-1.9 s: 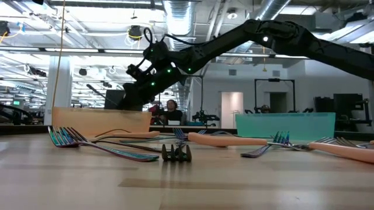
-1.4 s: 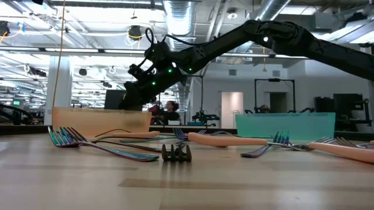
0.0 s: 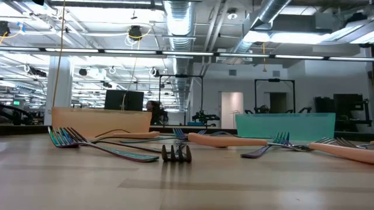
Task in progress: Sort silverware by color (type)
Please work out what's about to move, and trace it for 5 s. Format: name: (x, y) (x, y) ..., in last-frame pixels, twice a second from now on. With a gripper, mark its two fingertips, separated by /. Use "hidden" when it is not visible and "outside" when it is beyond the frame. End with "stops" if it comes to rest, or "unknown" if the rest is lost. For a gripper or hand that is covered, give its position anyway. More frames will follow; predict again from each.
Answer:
iridescent fork: (228, 135) (228, 135) (228, 135) (228, 135) (228, 135) (228, 135) (227, 135) (217, 116) (225, 84) (238, 50) (260, 73)
robot's right gripper: outside (278, 32)/(277, 34) (251, 87)/(250, 90) (243, 133)/(238, 135) (235, 144)/(232, 143) (232, 144)/(231, 143) (232, 143)/(232, 143) (220, 122)/(221, 122) (210, 82)/(211, 83) (240, 53)/(240, 54) (265, 76)/(265, 76)

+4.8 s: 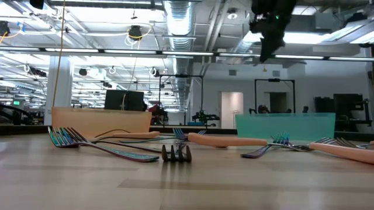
iridescent fork: (258, 61) (263, 92) (266, 111) hidden hidden hidden hidden hidden hidden hidden hidden
robot's right gripper: (260, 62)/(261, 63) (264, 96)/(265, 96) (272, 116)/(273, 116) (278, 131)/(278, 131) (278, 136)/(278, 136) (277, 136)/(278, 136) (277, 137)/(278, 136) (275, 134)/(277, 133) (254, 97)/(255, 98) (250, 56)/(249, 59) (322, 44)/(316, 50)

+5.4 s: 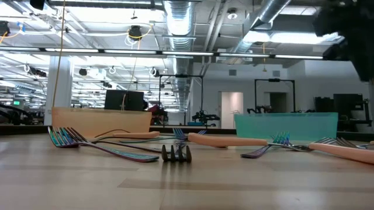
peach-handled fork: (363, 144) (363, 144) (363, 144) (363, 144) (363, 144) (365, 143) (358, 137) (302, 111) (247, 85) (185, 77) hidden
robot's right gripper: outside/(372, 80) outside/(357, 114) outside/(359, 128) (373, 142)/(356, 139) outside/(365, 149) outside/(373, 154) outside (311, 117)/(311, 117) (233, 73)/(234, 74) (187, 64)/(188, 65) (92, 42)/(93, 44)

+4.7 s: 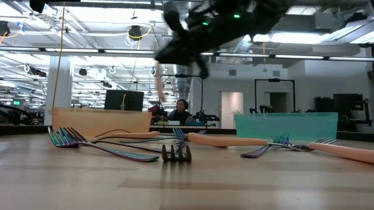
robot's right gripper: (154, 61)/(155, 62) (45, 16)/(47, 19) outside outside outside outside outside outside (122, 20)/(125, 26) (167, 36)/(168, 39) (128, 77)/(129, 78)

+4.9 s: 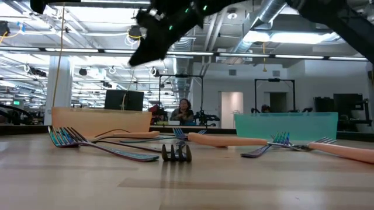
dark metal fork: (121, 132) (121, 132) (121, 132) (123, 132) (125, 132) (123, 120) (118, 94) (115, 82) (115, 84) (115, 89) (115, 98)
iridescent fork: (196, 139) (196, 139) (196, 139) (196, 139) (195, 139) (198, 140) (202, 141) stops
robot's left gripper: (82, 1)/outside (82, 2)/outside (82, 3)/outside (82, 3)/outside (82, 3)/outside (82, 3)/outside (82, 3)/outside (82, 4)/outside (82, 5)/outside (81, 7)/outside (80, 9)/outside
robot's right gripper: (131, 66)/(133, 67) (122, 109)/(125, 109) (120, 122)/(124, 121) (116, 140)/(121, 137) (121, 143)/(124, 142) (118, 132)/(122, 132) (90, 78)/(95, 81) (86, 54)/(89, 56) (92, 50)/(95, 52) (95, 71)/(97, 72) (95, 79)/(98, 80)

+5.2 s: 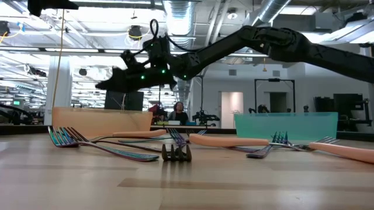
robot's left gripper: (80, 9)/outside (80, 9)/outside (80, 9)/outside (80, 10)/outside (80, 9)/outside (81, 9)/outside (79, 8)/outside (79, 9)/outside (79, 8)/outside (78, 18)/(80, 3) (75, 19)/(78, 3)
robot's right gripper: (96, 85)/(100, 86) (97, 89)/(102, 90) (97, 89)/(102, 91) (100, 66)/(106, 69) (133, 27)/(137, 32) (188, 16)/(191, 21) (222, 32)/(227, 37) (234, 30)/(240, 37) (215, 51)/(225, 62) (192, 81)/(204, 90) (189, 90)/(201, 97)

